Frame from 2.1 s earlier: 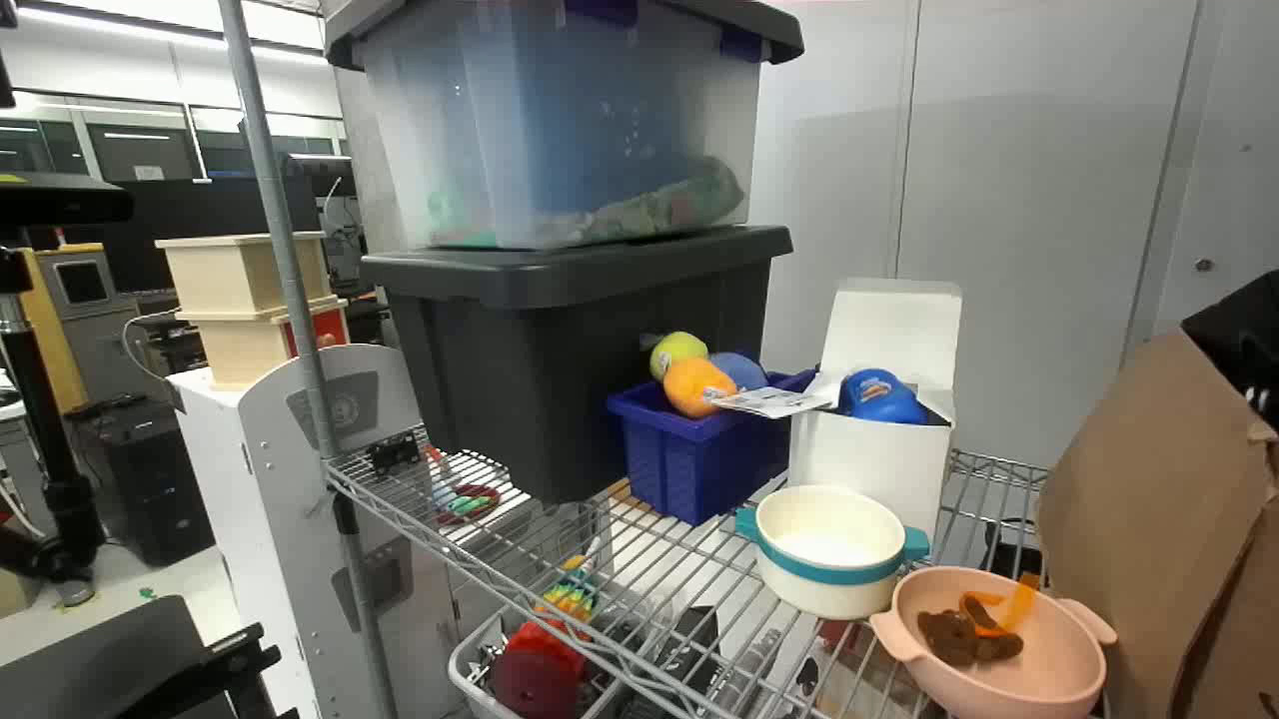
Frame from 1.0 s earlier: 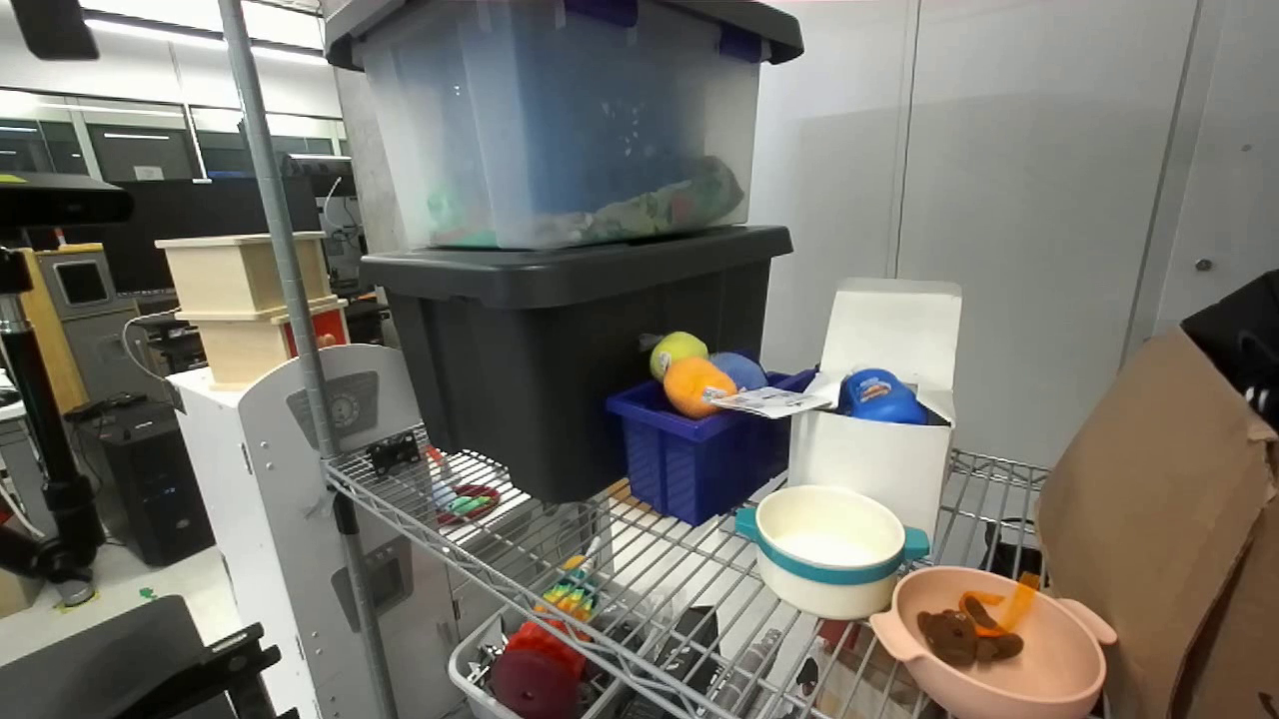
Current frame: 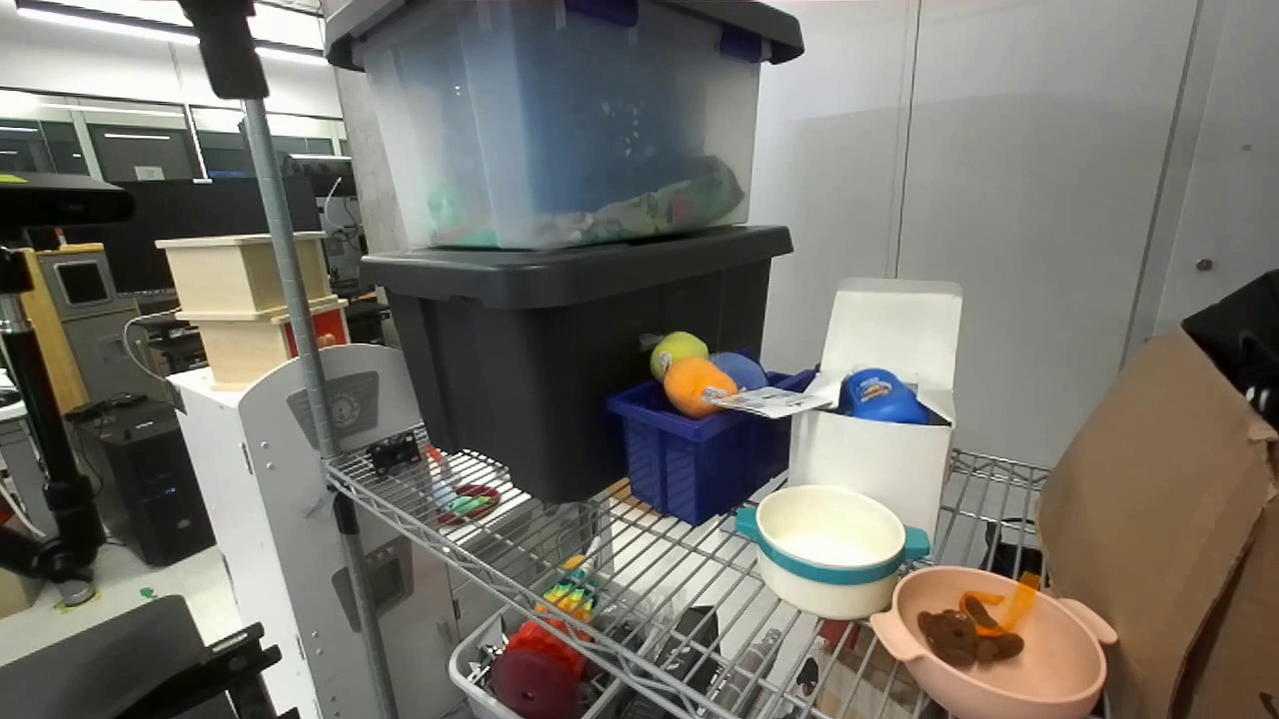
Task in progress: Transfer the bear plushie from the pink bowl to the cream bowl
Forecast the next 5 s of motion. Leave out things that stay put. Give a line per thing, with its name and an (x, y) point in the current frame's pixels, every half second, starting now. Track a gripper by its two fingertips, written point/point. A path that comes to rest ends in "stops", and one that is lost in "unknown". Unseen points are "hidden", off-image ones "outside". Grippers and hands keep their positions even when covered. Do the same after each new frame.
gripper: outside/(245, 90) (340, 129)/(352, 180) (471, 247)/(446, 261) (547, 353)/(498, 340) (560, 357)/(506, 343) (559, 359)/(506, 344) (565, 354)/(512, 341) (600, 373)/(545, 355) (658, 438)/(592, 404) (703, 460)/(615, 417) (709, 458)/(617, 415)

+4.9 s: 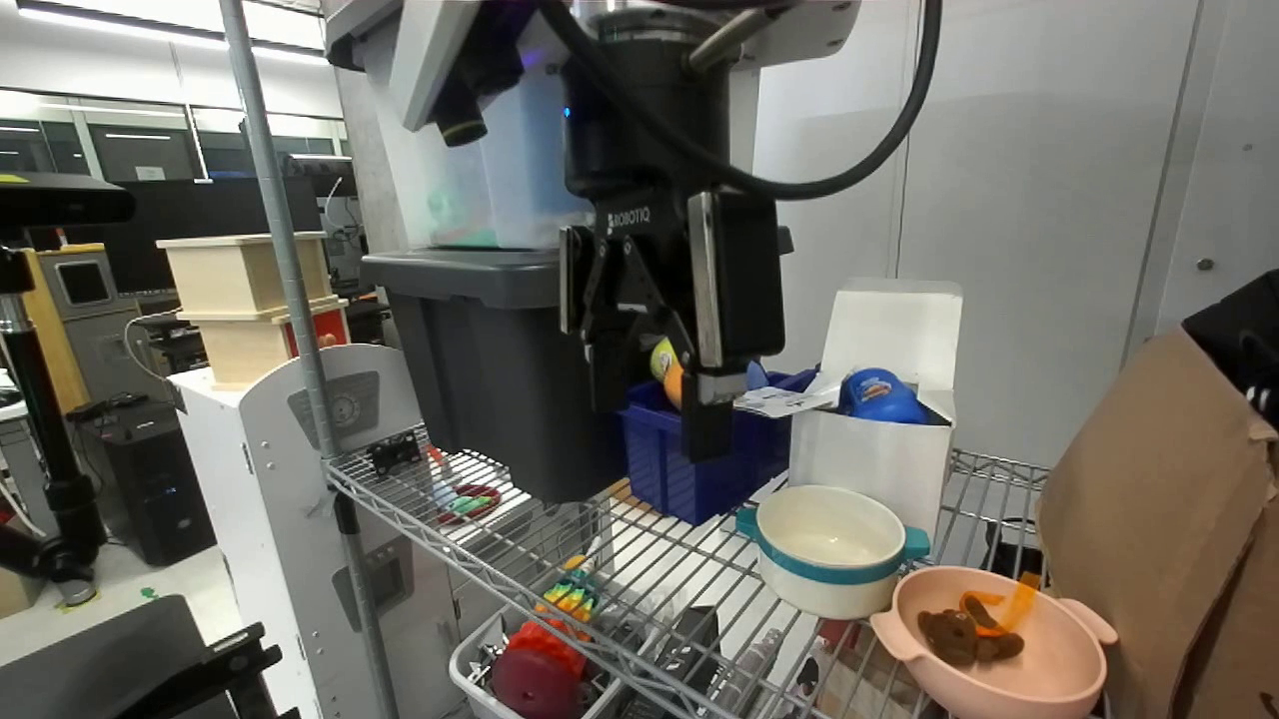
gripper: (709, 458)/(617, 415) (712, 465)/(619, 420) (684, 514)/(602, 463) (690, 562)/(616, 509) (689, 569)/(616, 515) (698, 576)/(622, 525) (783, 577)/(692, 530) (888, 610)/(777, 556) (945, 588)/(833, 540) (1007, 590)/(887, 540) (1070, 632)/(936, 571)

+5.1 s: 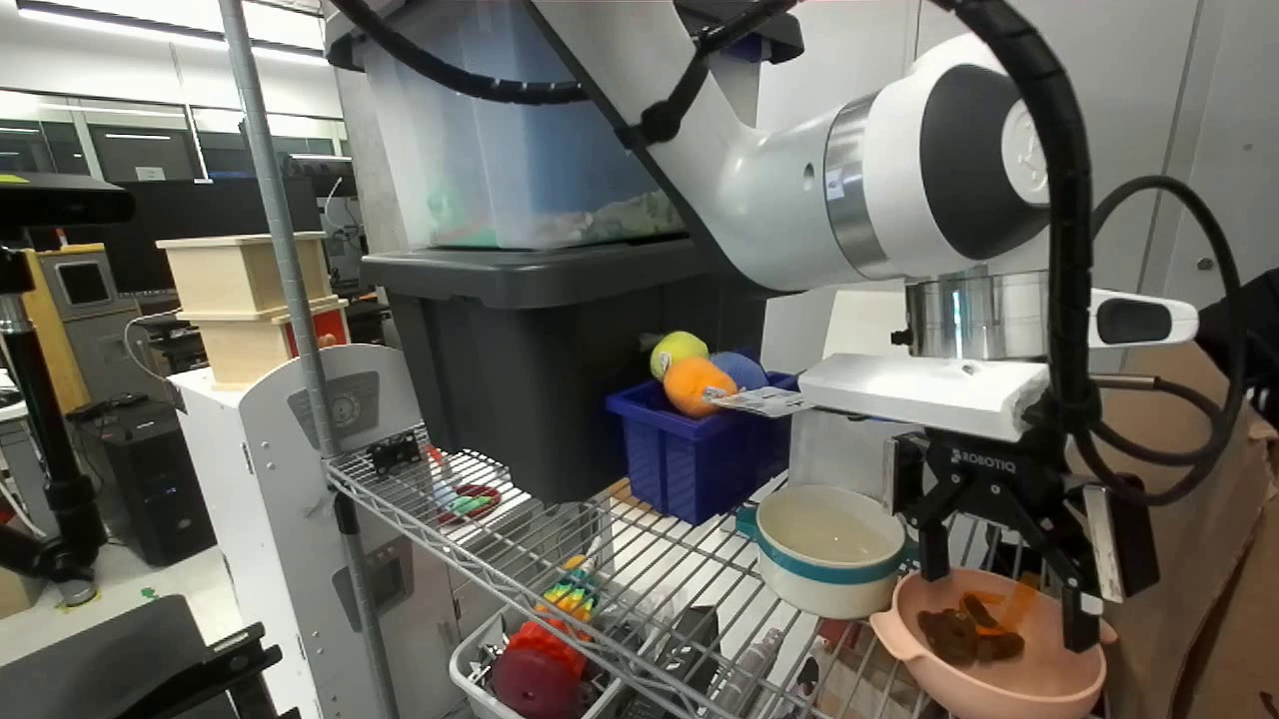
brown bear plushie with orange ribbon: (971, 635) (949, 622) (949, 628) (960, 632) (972, 635) (984, 639) stops
pink bowl: (993, 643) (963, 636) (956, 639) (964, 641) (974, 644) (985, 647) stops
gripper: (1077, 642)/(941, 580) (1020, 700)/(899, 630) (998, 692)/(885, 625) (983, 677)/(907, 631) (959, 645)/(949, 639) (967, 613)/(966, 612) (980, 571)/(972, 566) (1016, 581)/(945, 547) (1049, 590)/(934, 536) (1044, 609)/(930, 552) (1049, 632)/(933, 570)

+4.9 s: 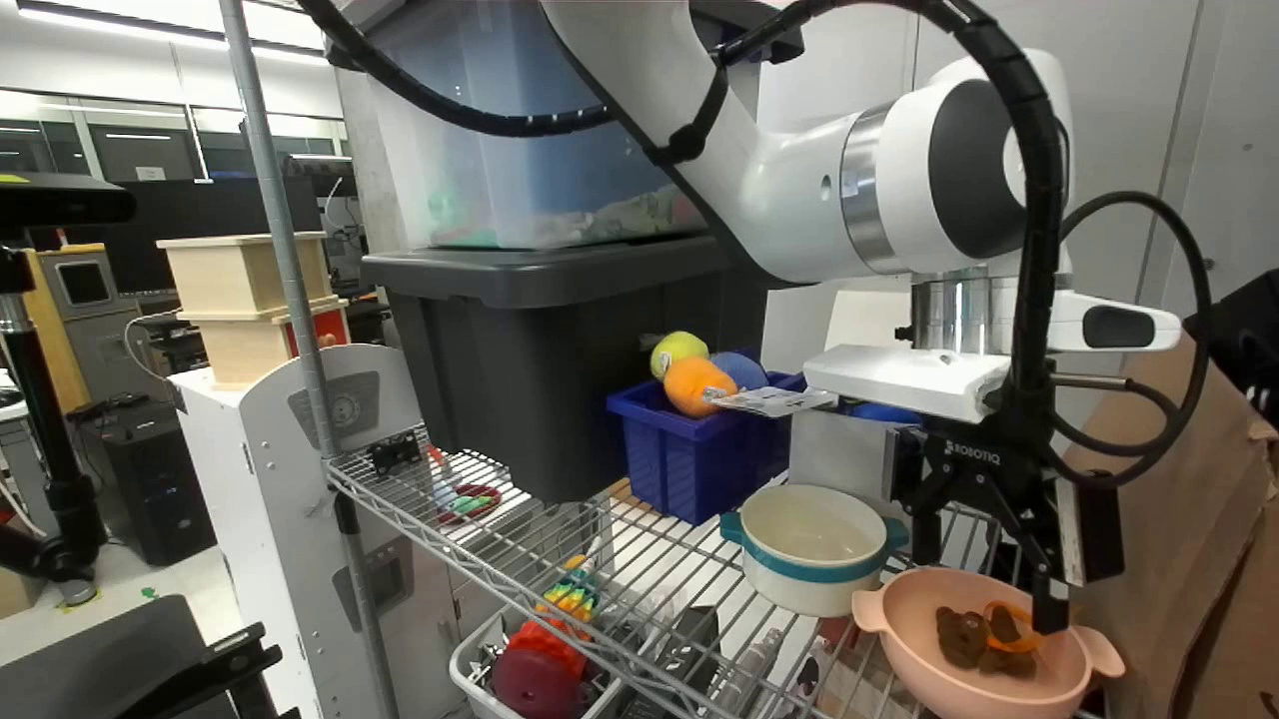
brown bear plushie with orange ribbon: (985, 639) (987, 639) (990, 642) (997, 647) (994, 659) (991, 671) (992, 657) (975, 603) (932, 532) (899, 506) (867, 520)
pink bowl: (985, 647) (991, 649) (984, 652) (994, 659) (1005, 666) (1005, 673) (1003, 671) (998, 666) stops
gripper: (1048, 629)/(932, 567) (1048, 643)/(932, 579) (1049, 663)/(932, 595) (1060, 671)/(941, 601) (1041, 677)/(967, 631) (1014, 665)/(1008, 661) (1014, 657)/(1010, 655) (1002, 589)/(999, 587) (969, 522)/(966, 520) (878, 457)/(869, 453) (817, 438)/(802, 431)

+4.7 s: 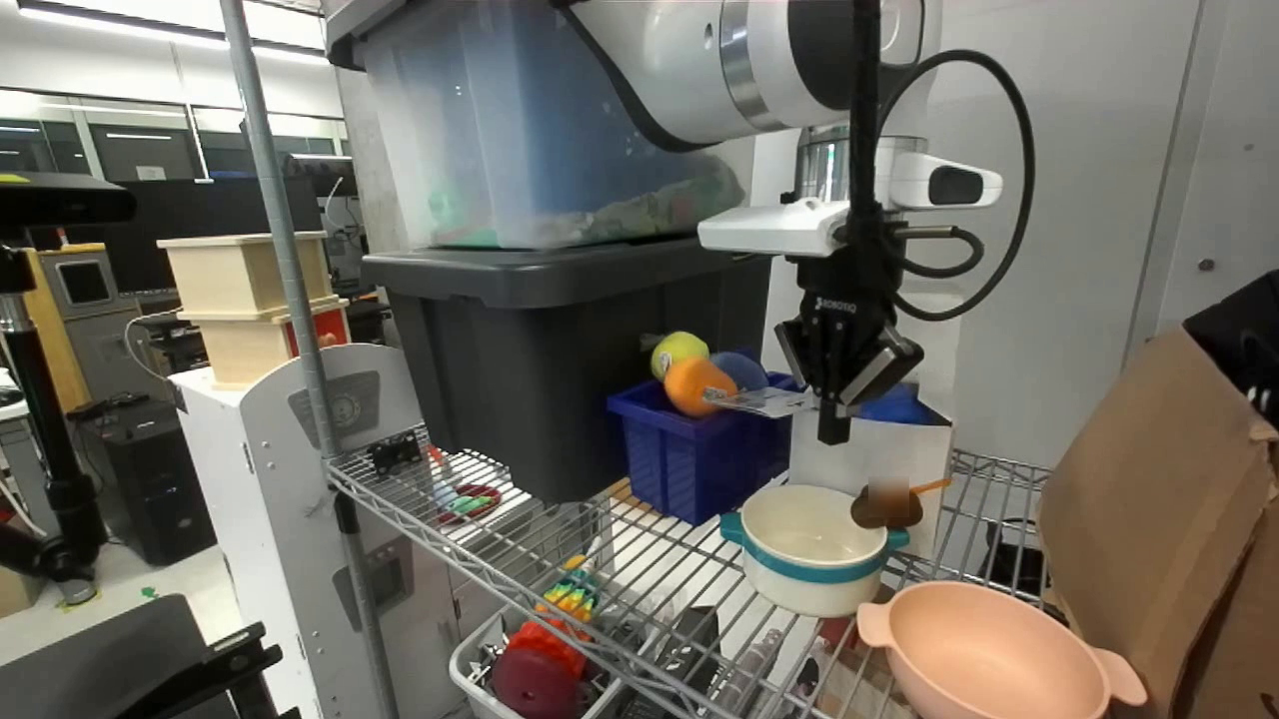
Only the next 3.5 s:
brown bear plushie with orange ribbon: (887, 507) (849, 531) (811, 554) stops
gripper: (836, 443)/(834, 442) (819, 438)/(785, 423) (836, 439)/(763, 407) (838, 444)/(760, 410) (838, 424)/(748, 390) (757, 421)/(672, 385) (629, 404)/(557, 368) (535, 364)/(473, 333)

